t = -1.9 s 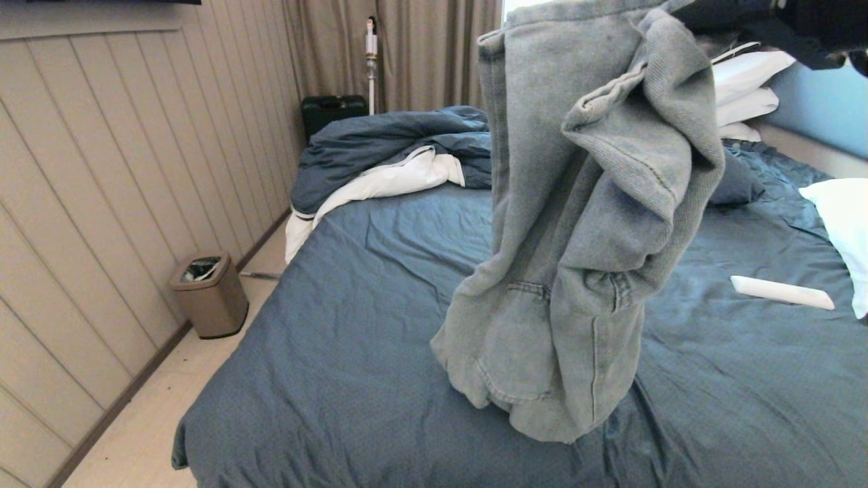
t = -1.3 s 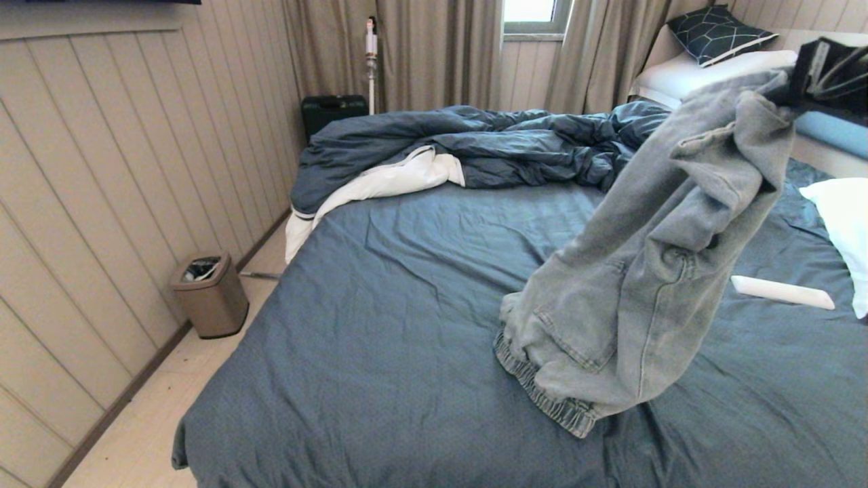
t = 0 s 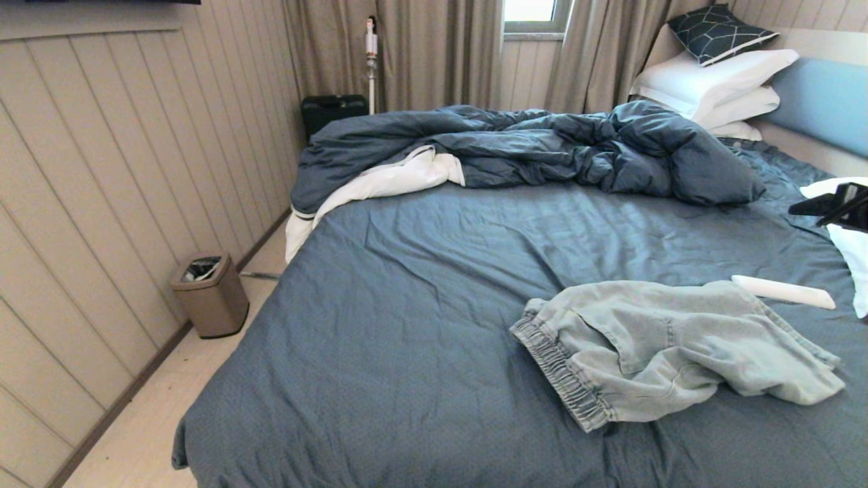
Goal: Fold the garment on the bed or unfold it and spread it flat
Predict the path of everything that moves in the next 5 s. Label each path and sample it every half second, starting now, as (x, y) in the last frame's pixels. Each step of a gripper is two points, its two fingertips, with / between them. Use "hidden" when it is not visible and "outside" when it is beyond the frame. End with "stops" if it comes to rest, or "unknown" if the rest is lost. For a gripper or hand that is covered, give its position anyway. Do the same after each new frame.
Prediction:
robot's left gripper: outside outside (1, 453)/(3, 454) (197, 351)/(199, 351) (390, 350)/(391, 350) (497, 347)/(499, 347) (524, 370)/(525, 370) (503, 370)/(532, 367) (532, 373)/(585, 369) (527, 373)/(589, 376) (545, 376)/(574, 379)
robot's right gripper: (785, 211)/(840, 225) (799, 216)/(861, 237) (847, 234)/outside outside (867, 363)/outside (802, 382)/(803, 382) (762, 357)/(764, 357) (787, 344)/(789, 344) (781, 356)/(783, 357) (779, 367)/(781, 367) (778, 363)/(780, 364)

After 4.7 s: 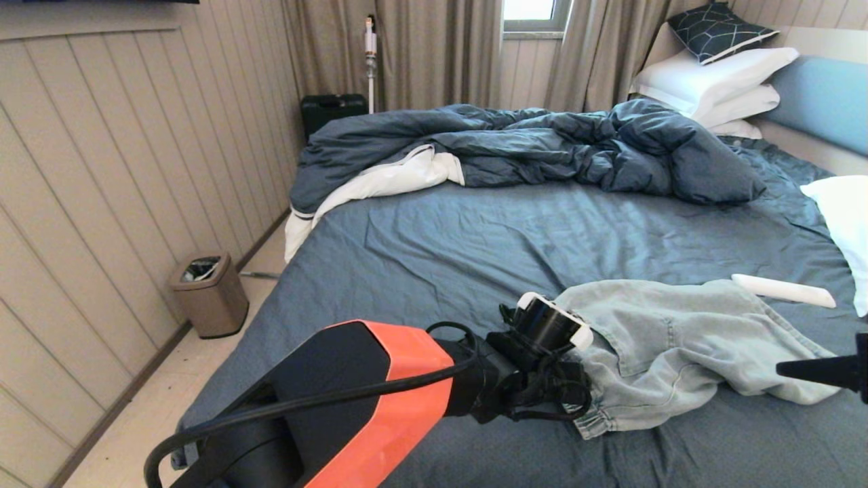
light blue denim shorts: (671, 350) (670, 347) (663, 342) (628, 347) (541, 361) (514, 372) stops
robot's left gripper: (531, 375)/(584, 379) (561, 376)/(563, 376) (529, 352)/(531, 352) (455, 353)/(457, 353) (337, 311)/(339, 311) (315, 336)/(317, 336) (306, 343)/(332, 341) (299, 308)/(345, 302) (321, 304)/(368, 298) (327, 320)/(360, 316) (347, 315)/(349, 315)
robot's right gripper: (778, 366)/(780, 367) (778, 363)/(781, 363) (784, 357)/(787, 357) (786, 349)/(788, 350) (789, 350)/(791, 350) (777, 355)/(779, 355) (759, 351)/(761, 351) (742, 347)/(744, 348) (740, 348)/(742, 348) (736, 352)/(738, 353) (711, 331)/(712, 332)

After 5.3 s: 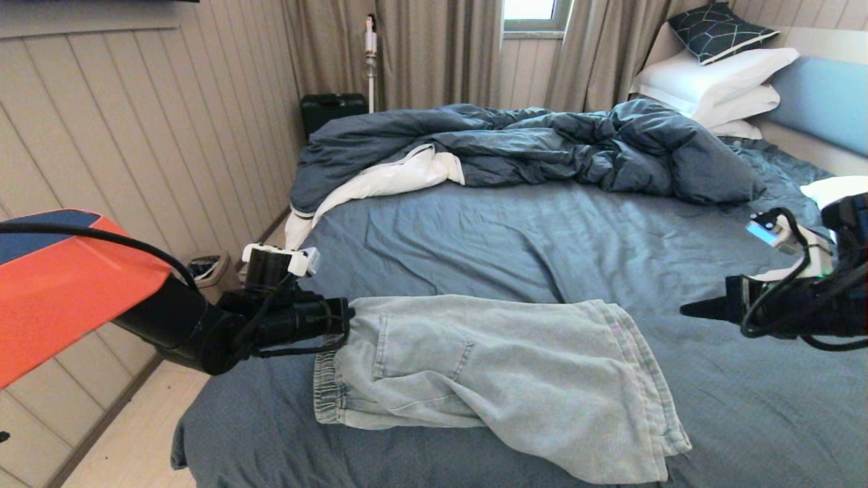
light blue denim shorts: (510, 377) (510, 377) (510, 377) (510, 377) (510, 377) (510, 377) (510, 377) (506, 371) (497, 365) (484, 362) (471, 360)
robot's left gripper: (348, 313)/(349, 312) (347, 313)/(349, 313) (348, 316)/(349, 316) (349, 318)/(351, 318) (350, 321)/(352, 320) (350, 321)/(352, 321) (351, 321)/(352, 321) (348, 311)/(350, 311) (321, 274)/(323, 274) (247, 240)/(249, 240) (137, 250)/(140, 249)
robot's right gripper: (681, 310)/(682, 311) (625, 296)/(655, 301) (577, 291)/(617, 295) (564, 296)/(609, 299) (554, 302)/(599, 304) (555, 306)/(587, 307) (572, 308)/(574, 308) (583, 296)/(585, 296) (625, 257)/(628, 257) (720, 221)/(723, 222) outside

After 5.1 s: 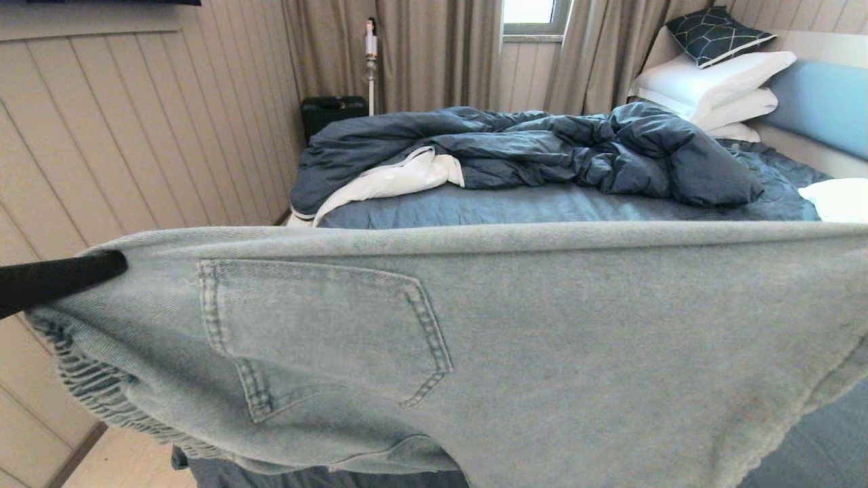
light blue denim shorts: (468, 359) (453, 372) (449, 339) (459, 307) (475, 257) (468, 230) (451, 217) (441, 211) (446, 224) (472, 227) (457, 250)
robot's left gripper: (112, 259)/(114, 259) (52, 258)/(54, 258) (109, 159)/(111, 158) (231, 90)/(233, 88) (262, 10)/(266, 7) outside outside outside outside (300, 3)/(303, 2) (313, 84)/(315, 84)
robot's right gripper: outside outside outside (837, 98)/(839, 99) (825, 29)/(827, 31) outside outside outside (865, 1)/(867, 2) (766, 64)/(768, 65) (703, 126)/(705, 126)

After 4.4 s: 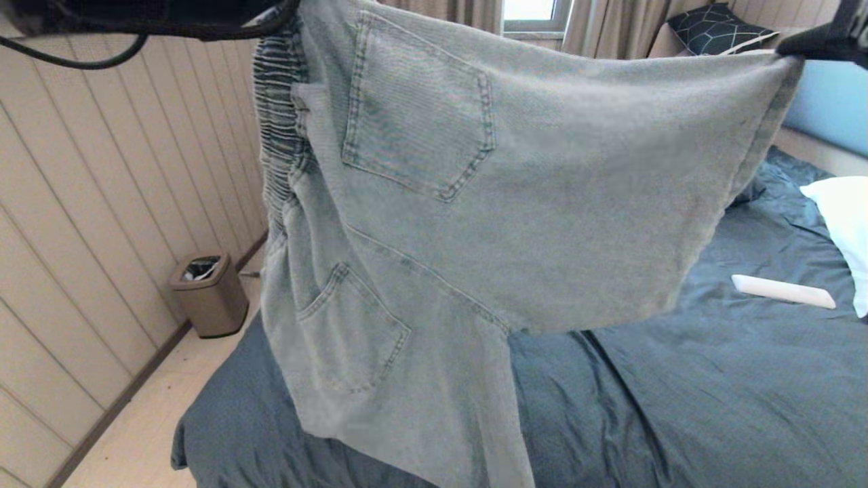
light blue denim shorts: (475, 224) (459, 243) (449, 282) (443, 315) (434, 327) (425, 338) (421, 344) stops
robot's left gripper: outside (306, 67)/(308, 66) (334, 140)/(336, 139) (347, 182)/(349, 182) (342, 184)/(344, 184) (331, 172)/(333, 172) (345, 187)/(347, 187) (334, 195)/(363, 194) (321, 191)/(364, 188) (283, 240)/(331, 236) (252, 306)/(255, 306)
robot's right gripper: (780, 51)/(782, 52) (716, 114)/(718, 115) (665, 170)/(666, 170) (647, 203)/(649, 203) (662, 200)/(664, 200) (683, 168)/(685, 169) (682, 176)/(684, 176) (681, 184)/(683, 184) (677, 194)/(679, 194) (637, 241)/(639, 242) (616, 312)/(618, 312)

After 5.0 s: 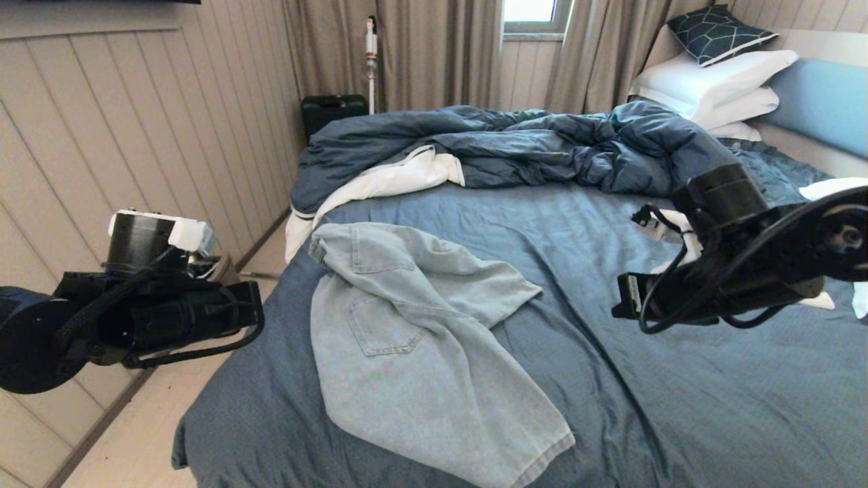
light blue denim shorts: (422, 350) (422, 350) (422, 350) (422, 350) (422, 350) (431, 341) (452, 321) (479, 312) (497, 315) stops
robot's left gripper: (252, 306)/(255, 306) (252, 315)/(253, 315) (256, 329)/(257, 329) (257, 333)/(258, 332) (260, 337)/(261, 337) (261, 338)/(263, 337) (263, 341)/(265, 341) (265, 344)/(266, 344) (268, 348)/(270, 347) stops
robot's right gripper: (616, 312)/(618, 312) (595, 362)/(597, 362) (560, 410)/(590, 403) (527, 429)/(576, 413) (530, 432)/(558, 423) (552, 404)/(554, 404) (608, 320)/(611, 320) (642, 295)/(644, 295) (657, 306)/(659, 306) (670, 303)/(672, 303) (666, 292)/(697, 295)

